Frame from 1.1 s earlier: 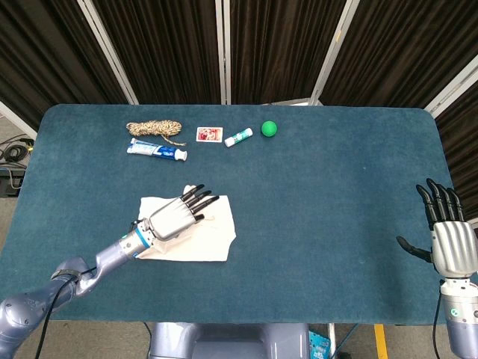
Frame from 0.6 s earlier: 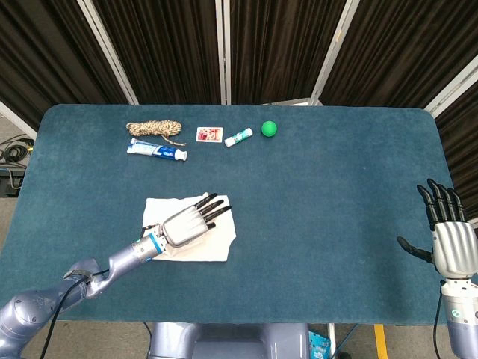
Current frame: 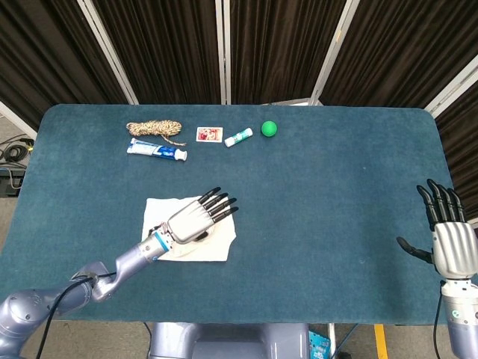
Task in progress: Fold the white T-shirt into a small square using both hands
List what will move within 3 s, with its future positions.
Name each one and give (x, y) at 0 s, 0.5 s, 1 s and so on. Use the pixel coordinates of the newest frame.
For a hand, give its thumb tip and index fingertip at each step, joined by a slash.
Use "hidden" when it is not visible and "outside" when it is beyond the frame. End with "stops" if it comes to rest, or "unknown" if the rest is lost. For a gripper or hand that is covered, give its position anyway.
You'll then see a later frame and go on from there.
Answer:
left robot hand: (207, 234)/(238, 209) (207, 221)/(233, 182) (180, 223)/(202, 182) (190, 233)/(214, 194) (201, 246)/(226, 207) (206, 255)/(232, 218) (205, 253)/(229, 214)

